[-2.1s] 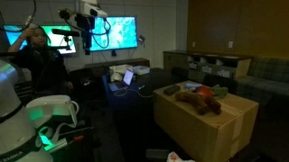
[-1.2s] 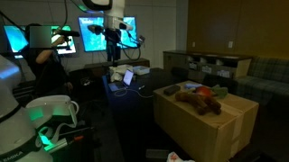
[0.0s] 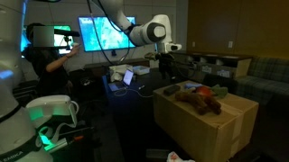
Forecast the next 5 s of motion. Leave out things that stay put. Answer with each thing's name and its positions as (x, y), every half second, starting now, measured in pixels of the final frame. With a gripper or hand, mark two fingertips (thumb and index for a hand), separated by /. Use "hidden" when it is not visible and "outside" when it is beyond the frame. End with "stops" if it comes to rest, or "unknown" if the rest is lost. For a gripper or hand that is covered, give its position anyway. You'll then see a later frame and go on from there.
brown plush animal: (199, 103) (199, 103) (199, 103) (199, 103) (198, 103) (187, 98) (174, 94) (153, 94) (135, 96) (134, 103) (133, 111)
hand on the left: (76, 45)/(80, 47) (75, 48)/(79, 50) (75, 54)/(79, 56) (74, 56)/(78, 58) (72, 59)/(76, 61) (62, 49)/(66, 51) (54, 42)/(58, 44) (58, 51)/(61, 53) (61, 58)/(65, 61) (62, 61)/(66, 63) (64, 63)/(68, 65)
gripper: (173, 83)/(165, 80) (186, 87)/(178, 84) (195, 94)/(186, 90) (196, 101)/(187, 96) (193, 102)/(189, 100) (187, 102)/(187, 102) (169, 92)/(169, 92) (146, 86)/(146, 86) (127, 92)/(127, 92) (124, 105)/(123, 105) (129, 109)/(128, 109)

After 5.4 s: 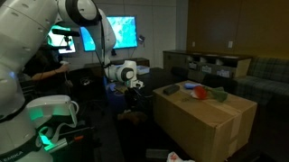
dark grey eraser block: (158, 154) (158, 154) (158, 154) (158, 154) (158, 154) (158, 154) (158, 154) (157, 154) (157, 154) (157, 153) (150, 145)
hand on the left: (65, 65)/(69, 67) (54, 65)/(58, 67) (50, 71)/(55, 73) (49, 78)/(53, 80) (50, 82)/(54, 84) (52, 85)/(56, 87) (50, 84)/(55, 86) (51, 83)/(56, 85) (52, 82)/(57, 84) (53, 81)/(57, 83) (46, 69)/(50, 71)
gripper: (132, 110)/(130, 108) (139, 114)/(133, 110) (143, 125)/(138, 119) (147, 138)/(144, 128) (148, 151)/(147, 138) (151, 154)/(149, 141) (154, 158)/(151, 144) (157, 160)/(153, 145) (156, 158)/(152, 144) (156, 157)/(152, 145) (151, 151)/(147, 143)

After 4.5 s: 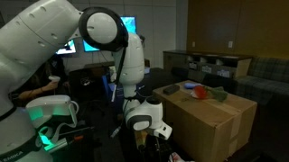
dark grey eraser block: (157, 154) (151, 145) (144, 136) (139, 122) (148, 104) (169, 102) (190, 101) (200, 105) (203, 107) stops
hand on the left: (54, 81)/(58, 84) (46, 70)/(51, 72) (40, 58)/(44, 60) (48, 52)/(53, 54) (57, 50)/(61, 52) (67, 53)/(71, 54) (76, 55)/(81, 57) (78, 55)/(82, 57) (75, 51)/(79, 53) (76, 46)/(80, 48) (79, 45)/(83, 47)
hand on the right: (67, 84)/(67, 87) (68, 85)/(68, 89) (69, 87)/(70, 90) (73, 87)/(74, 90) (78, 87)/(78, 91) (76, 87)/(76, 91) (73, 88)/(74, 92) stops
gripper: (156, 158)/(152, 145) (152, 152)/(148, 144) (137, 142)/(134, 135) (130, 127)/(127, 121) (143, 106)/(139, 101) (167, 98)/(162, 95) (189, 104)/(182, 100) (199, 111)/(192, 108) (203, 110)/(192, 105) (205, 102)/(193, 97) (202, 87)/(190, 84)

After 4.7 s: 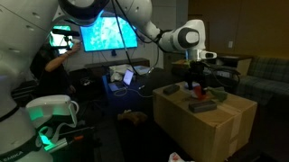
red plush radish with green leaves: (208, 93) (208, 93) (208, 93) (209, 94) (205, 90) (200, 85) (196, 80) (178, 89) (159, 100) (144, 111) (147, 119)
hand on the left: (77, 43)/(81, 45) (81, 46)/(85, 48) (85, 51)/(89, 53) (86, 54)/(90, 56) (77, 49)/(81, 51) (66, 42)/(70, 44) (55, 36)/(60, 37) (53, 44)/(57, 46) (52, 56)/(56, 58) (52, 65)/(56, 68) (56, 68)/(60, 71)
hand on the right: (74, 89)/(74, 92) (73, 88)/(73, 92) (72, 87)/(73, 91) (73, 87)/(73, 90) (76, 85)/(76, 89) (80, 83)/(81, 87) (83, 82)/(85, 85) (73, 67)/(73, 68) (61, 50)/(59, 49) (51, 37)/(49, 35) (54, 40)/(51, 37)
gripper: (204, 95)/(192, 91) (202, 84)/(190, 81) (204, 85)/(192, 83) (205, 94)/(193, 90) (204, 96)/(196, 94) (201, 93)/(198, 92) (192, 81)/(189, 81) (177, 74)/(174, 74) (154, 84)/(152, 83) (136, 112)/(134, 110) (138, 129)/(137, 127)

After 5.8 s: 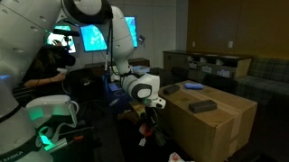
hand on the left: (62, 73)/(66, 76) (53, 67)/(57, 69) (44, 69)/(48, 72) (40, 76)/(44, 78) (38, 82)/(42, 84) (37, 87)/(41, 90) (37, 91)/(41, 92) (37, 88)/(42, 90) (38, 81)/(42, 83) (41, 70)/(45, 72) (46, 54)/(51, 56)
hand on the right: (57, 44)/(54, 41) (59, 46)/(55, 43) (64, 58)/(62, 58) (76, 81)/(77, 84) (76, 81)/(78, 84) (78, 80)/(80, 84) (79, 81)/(81, 84) (80, 82)/(81, 85) (80, 83)/(80, 87) (80, 85)/(81, 89) (80, 87)/(81, 91)
gripper: (148, 131)/(146, 128) (152, 132)/(145, 124) (150, 133)/(144, 123) (146, 145)/(142, 132) (146, 160)/(144, 145) outside/(144, 155) outside/(145, 160) outside outside outside/(144, 158) (144, 148)/(142, 138)

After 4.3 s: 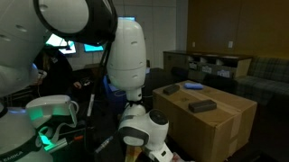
dark grey eraser block: hidden (149, 156) (154, 129) (161, 95) (172, 86) (179, 88) (183, 92) (187, 95) stops
hand on the left: (39, 78)/(43, 80) (43, 60)/(47, 62) (54, 52)/(58, 54) (69, 48)/(74, 49) (82, 49)/(87, 51) (86, 52)/(90, 54) (86, 53)/(90, 55) (85, 54)/(89, 55) (83, 52)/(87, 53) (80, 51)/(84, 53) (78, 50)/(82, 52)
gripper: outside (142, 160)/(141, 149) (148, 130)/(145, 122) (163, 98)/(157, 95) (176, 86)/(168, 85) (183, 92)/(175, 91) (189, 96)/(181, 94) (191, 98)/(183, 97) (193, 97)/(183, 96) (194, 89)/(181, 88) (183, 80)/(171, 80)

